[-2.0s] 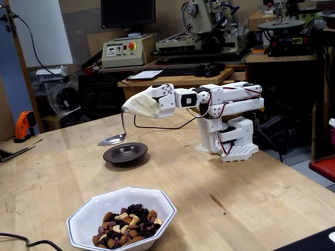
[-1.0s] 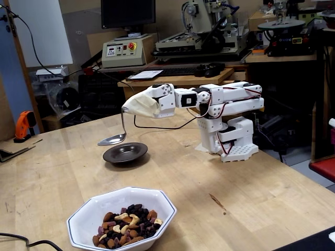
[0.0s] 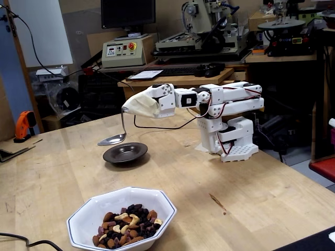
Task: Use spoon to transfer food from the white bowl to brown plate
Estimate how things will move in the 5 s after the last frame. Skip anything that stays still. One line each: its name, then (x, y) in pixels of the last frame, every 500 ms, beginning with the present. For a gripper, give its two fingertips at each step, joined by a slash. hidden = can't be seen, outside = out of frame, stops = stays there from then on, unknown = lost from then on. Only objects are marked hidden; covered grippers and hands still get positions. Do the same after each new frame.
bent metal spoon: (116, 134) (116, 134) (116, 134) (116, 135) (118, 140) (119, 145) (117, 165) (116, 178) (121, 179) (133, 189) (137, 200)
taped white gripper: (123, 107)/(124, 110) (123, 107)/(124, 110) (123, 107)/(124, 110) (123, 108)/(124, 111) (123, 111)/(124, 114) (122, 113)/(124, 117) (120, 134)/(122, 137) (118, 147)/(120, 150) (125, 149)/(127, 152) (139, 158)/(141, 161) (144, 170)/(146, 173)

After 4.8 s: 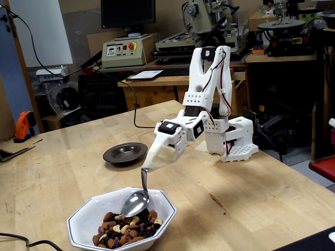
bent metal spoon: (138, 198) (137, 204) (127, 200) (119, 196) (114, 194) (113, 193) (113, 193) (112, 196) (114, 200) (122, 204) (130, 205)
white octagonal bowl: (122, 221) (122, 220) (122, 218) (121, 217) (120, 215) (120, 214) (120, 214) (119, 213) stops
portion of nuts and raisins: (128, 221) (129, 221) (127, 219) (125, 217) (125, 215) (125, 214) (125, 214) (123, 212) (123, 211) (126, 212) (128, 213)
taped white gripper: (144, 168)/(146, 170) (143, 174)/(145, 177) (136, 172)/(138, 176) (130, 171)/(133, 174) (130, 173)/(133, 176) (129, 174)/(133, 177) (129, 174)/(132, 177) (131, 180)/(134, 184) (133, 186)/(136, 190) (136, 187)/(139, 190) (142, 186)/(144, 189)

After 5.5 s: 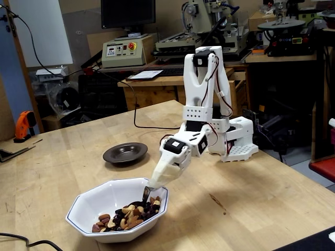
bent metal spoon: (137, 207) (135, 209) (131, 211) (126, 211) (125, 211) (122, 203) (119, 196) (116, 188) (100, 171) (90, 166) (81, 160)
portion of nuts and raisins: (130, 213) (129, 215) (127, 216) (121, 216) (121, 216) (117, 209) (113, 203) (110, 195) (94, 177) (83, 173) (75, 166)
taped white gripper: (148, 186)/(150, 189) (145, 187)/(147, 190) (140, 187)/(142, 190) (132, 185)/(135, 188) (131, 185)/(133, 188) (128, 172)/(130, 176) (125, 162)/(127, 165) (124, 154)/(126, 157) (110, 138)/(112, 142) (100, 136)/(101, 139) (90, 131)/(91, 135)

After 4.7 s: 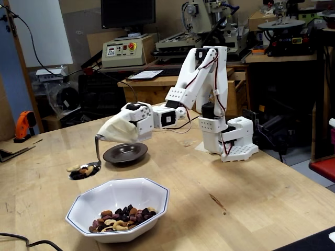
bent metal spoon: (88, 165) (77, 154) (70, 134) (80, 123) (92, 118) (101, 114) (106, 109) (107, 107) (110, 107) (112, 115) (114, 120)
portion of nuts and raisins: (82, 172) (71, 159) (64, 138) (74, 127) (88, 120) (97, 116) (103, 111) (104, 109) (107, 109) (109, 117) (111, 122)
taped white gripper: (98, 135)/(99, 138) (86, 126)/(88, 129) (80, 108)/(81, 111) (90, 99)/(91, 102) (101, 95)/(102, 98) (109, 93)/(109, 96) (114, 89)/(114, 92) (115, 87)/(115, 90) (117, 88)/(117, 91) (116, 96)/(117, 99) (117, 100)/(117, 103)

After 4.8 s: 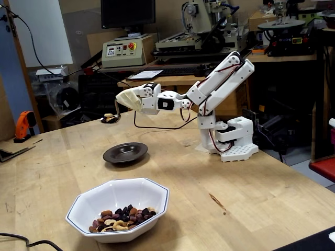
bent metal spoon: (113, 116) (116, 126) (119, 133) (122, 138) (119, 137) (118, 137) (117, 133) (117, 130) (117, 131) (116, 134) (96, 121)
portion of nuts and raisins: (109, 118) (112, 128) (116, 136) (119, 141) (115, 149) (121, 154) stops
taped white gripper: (116, 96)/(117, 99) (117, 106)/(118, 109) (118, 113)/(119, 117) (119, 119)/(120, 122) (118, 121)/(119, 124) (117, 122)/(118, 125) (116, 121)/(117, 124) (116, 121)/(117, 124) (116, 121)/(117, 124) (115, 121)/(116, 124) (101, 101)/(102, 104)

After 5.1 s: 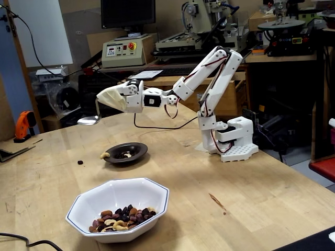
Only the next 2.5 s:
bent metal spoon: (92, 117) (90, 135) (97, 140) (107, 138) (118, 142) (123, 145)
taped white gripper: (97, 96)/(98, 99) (98, 108)/(99, 111) (105, 112)/(106, 115) (115, 110)/(116, 113) (122, 114)/(124, 117) (126, 117)/(127, 120)

